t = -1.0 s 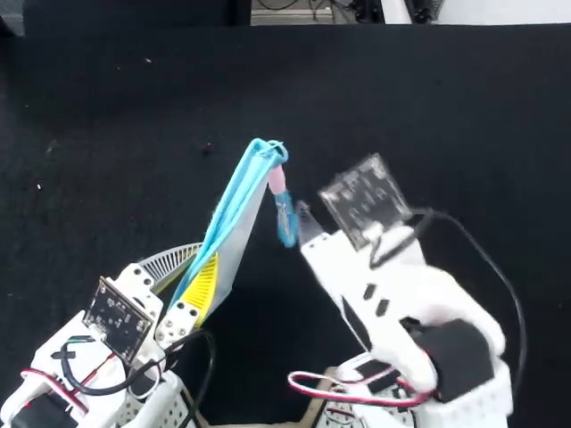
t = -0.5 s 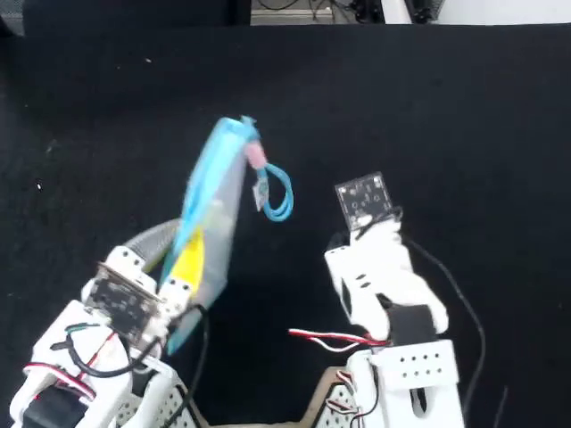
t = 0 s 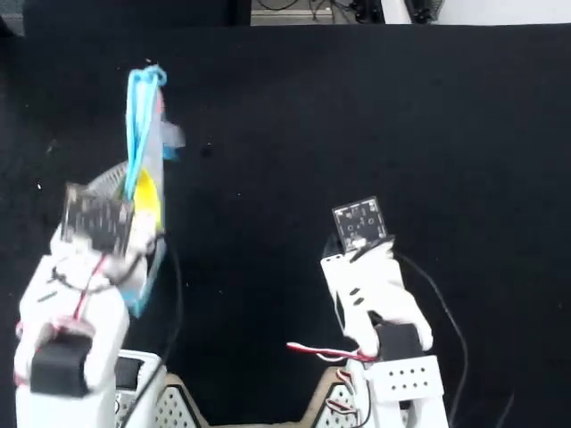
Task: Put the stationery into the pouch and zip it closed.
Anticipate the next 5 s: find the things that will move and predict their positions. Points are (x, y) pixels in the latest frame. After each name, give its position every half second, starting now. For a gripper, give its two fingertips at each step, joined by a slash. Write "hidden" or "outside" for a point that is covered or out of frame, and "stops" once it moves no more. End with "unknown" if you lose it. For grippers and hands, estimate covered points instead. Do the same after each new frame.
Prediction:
translucent pouch with blue zipper: (143, 189) (109, 159) (181, 185) (205, 222) (219, 244) stops
left gripper: (144, 169)/(130, 161) (132, 119)/(122, 116) (210, 146)/(199, 141) (249, 153)/(207, 145) (247, 181)/(196, 172) (181, 238)/(156, 234) (153, 269)/(142, 267) (153, 275)/(143, 273) stops
right gripper: (333, 234)/(342, 232) (335, 229)/(344, 228) (335, 229)/(344, 228) (335, 231)/(344, 230) (335, 241)/(344, 239) (336, 262)/(345, 260) (337, 278)/(346, 276) (339, 283)/(348, 281) (342, 283)/(351, 282) (346, 283)/(355, 281) (349, 283)/(358, 281)

